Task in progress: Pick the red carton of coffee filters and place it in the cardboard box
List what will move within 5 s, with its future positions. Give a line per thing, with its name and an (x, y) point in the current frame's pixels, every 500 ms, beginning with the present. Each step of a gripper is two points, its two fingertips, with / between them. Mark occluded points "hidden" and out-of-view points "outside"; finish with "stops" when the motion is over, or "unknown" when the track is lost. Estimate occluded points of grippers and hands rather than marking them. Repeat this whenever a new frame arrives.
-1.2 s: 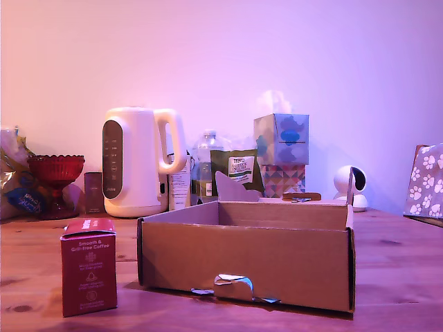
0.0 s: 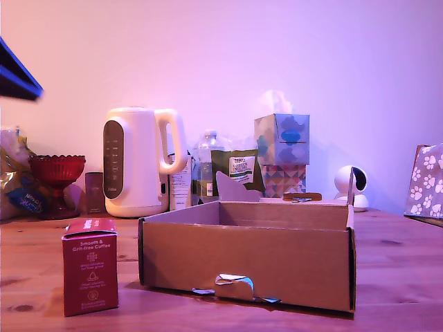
red coffee filter carton: (89, 268) (89, 268) (89, 268) (89, 268) (88, 267) (78, 238) (78, 115) (140, 72) (221, 99) (254, 154) (259, 196)
black robot gripper: (36, 100)/(42, 92) (57, 168)/(81, 155) (55, 210)/(121, 177) (52, 242)/(125, 217) (56, 268)/(125, 252) (43, 248)/(97, 249) (48, 121)/(94, 121) (117, 84)/(155, 83) (204, 114)/(237, 112) (233, 145)/(261, 145) (228, 135)/(250, 133)

